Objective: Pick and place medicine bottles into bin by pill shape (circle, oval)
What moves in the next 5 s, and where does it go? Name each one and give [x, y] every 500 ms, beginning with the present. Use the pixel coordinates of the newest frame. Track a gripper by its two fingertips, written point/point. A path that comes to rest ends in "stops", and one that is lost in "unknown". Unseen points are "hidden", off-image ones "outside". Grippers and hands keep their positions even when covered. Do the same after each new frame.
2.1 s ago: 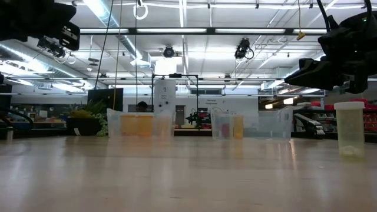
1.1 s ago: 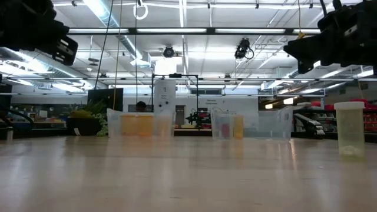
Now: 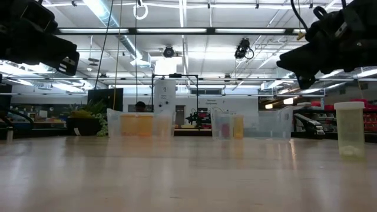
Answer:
robot's right gripper: [278, 59]/[275, 65] [268, 69]/[266, 74] [265, 76]/[260, 81] [268, 72]/[258, 80] [281, 85]/[272, 91] [275, 83]/[268, 89] [280, 98]/[269, 100] [298, 107]/[284, 106] [325, 111]/[308, 111] [335, 113]/[318, 113] [344, 115]/[327, 115]

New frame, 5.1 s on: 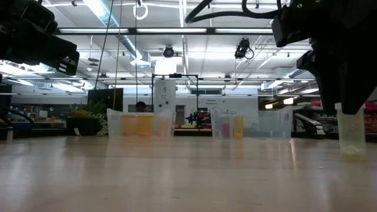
translucent yellow pill bottle with white cap: [351, 130] [352, 130] [353, 130] [306, 105] [270, 90] [258, 97] [259, 110] [260, 121] [259, 126] stops
robot's right gripper: [346, 115]/[328, 115] [353, 115]/[338, 115] [353, 114]/[339, 115] [312, 108]/[304, 110] [266, 73]/[265, 76] [256, 86]/[258, 88] [259, 107]/[262, 108] [258, 117]/[261, 117] stops

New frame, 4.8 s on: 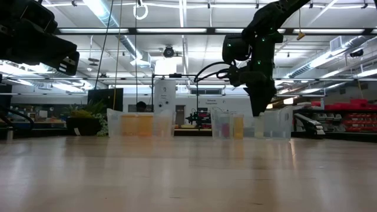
robot's right gripper: [257, 116]/[260, 117] [256, 116]/[259, 117] [252, 105]/[255, 106] [245, 68]/[246, 72] [249, 43]/[247, 49] [271, 43]/[267, 50] [287, 64]/[281, 70] [291, 67]/[284, 74] [292, 71]/[285, 79] stops

